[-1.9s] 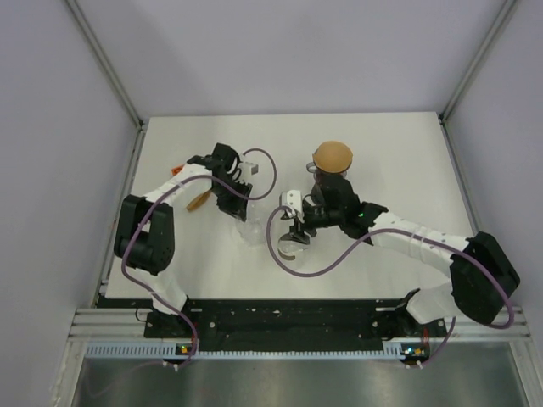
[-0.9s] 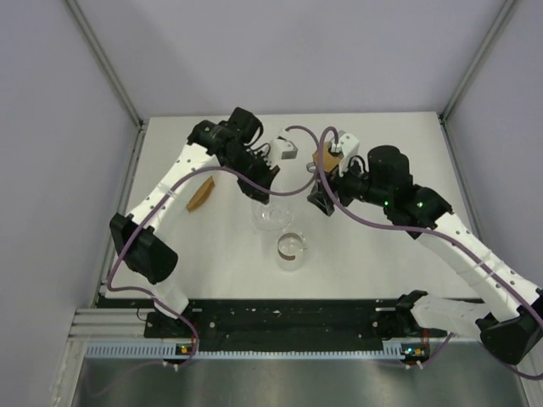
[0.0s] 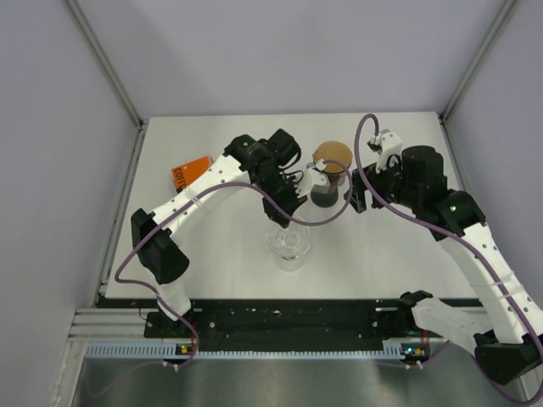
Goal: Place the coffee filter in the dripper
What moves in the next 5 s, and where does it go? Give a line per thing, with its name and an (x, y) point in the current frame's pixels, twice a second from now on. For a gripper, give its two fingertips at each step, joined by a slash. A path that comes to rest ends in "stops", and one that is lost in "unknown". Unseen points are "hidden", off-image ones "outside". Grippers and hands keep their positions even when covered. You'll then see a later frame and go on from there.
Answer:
brown paper coffee filter: hidden hidden hidden (198, 192) (198, 192) hidden (199, 187) (199, 187) hidden (206, 163) (210, 151)
robot's left gripper: (287, 226)/(287, 226) (285, 223)/(286, 228) (284, 202)/(290, 220) (241, 162)/(255, 176) (196, 186)/(205, 193) (195, 195)/(201, 201) (200, 195)/(205, 200) (199, 193)/(201, 196) (197, 187)/(197, 187) (193, 159)/(193, 159) (198, 155)/(198, 155)
robot's right gripper: (346, 195)/(370, 183) (345, 197)/(369, 186) (344, 198)/(367, 186) (343, 199)/(366, 185) (343, 200)/(365, 186) (342, 201)/(364, 187) (341, 201)/(363, 187) (341, 201)/(362, 187) (340, 202)/(361, 187) (331, 174)/(349, 167) (227, 152)/(246, 147)

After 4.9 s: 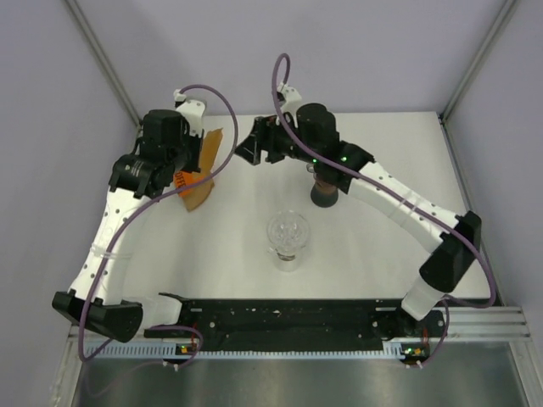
brown paper coffee filter: (210, 151) (215, 150) (226, 150) (276, 172) (295, 202) (295, 217) (286, 225) stops
robot's left gripper: (197, 155)/(197, 155) (202, 153)/(202, 153) (201, 154)/(209, 157) (215, 149)/(235, 160) (232, 171)/(250, 178) (239, 179)/(256, 186) (240, 179)/(256, 185) (239, 179)/(256, 186) (240, 195)/(255, 196) (252, 202)/(262, 200) (257, 208)/(265, 205)
robot's right gripper: (235, 151)/(254, 145) (213, 163)/(222, 161) (232, 154)/(233, 154) (279, 171)/(279, 170) (303, 208)/(304, 208) (298, 220)/(299, 220) (293, 226)/(298, 223) (286, 209)/(297, 202) (293, 228)/(293, 227) (284, 231)/(284, 231) (283, 239)/(283, 239)

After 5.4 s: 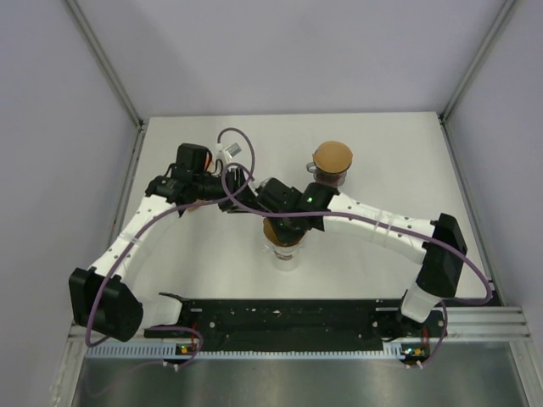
robot's left gripper: (260, 210)/(266, 208) (263, 211)/(266, 210) (264, 211)/(265, 210) (260, 208)/(264, 207) (264, 213)/(267, 212) (265, 213)/(267, 213) (265, 214)/(267, 213) (262, 209)/(268, 209) (246, 190)/(260, 194) (199, 173)/(222, 176) (176, 193)/(200, 192)
robot's right gripper: (283, 240)/(284, 239) (283, 239)/(284, 239) (281, 233)/(282, 233) (284, 238)/(284, 238) (283, 238)/(284, 237) (286, 229)/(287, 229) (299, 193)/(300, 193) (344, 172)/(362, 169) (370, 170)/(400, 171) (385, 176)/(418, 179) (384, 190)/(416, 194)

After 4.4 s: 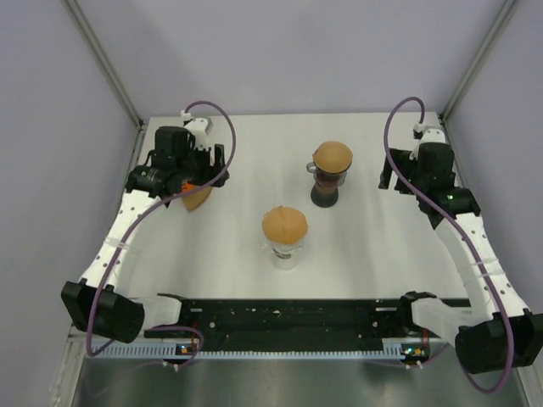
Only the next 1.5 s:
robot's left gripper: (205, 172)/(228, 175) (179, 190)/(203, 190) (171, 197)/(196, 194) (170, 199)/(194, 196)
robot's right gripper: (383, 175)/(416, 178) (384, 188)/(417, 191) (382, 188)/(414, 192) (380, 186)/(412, 190)

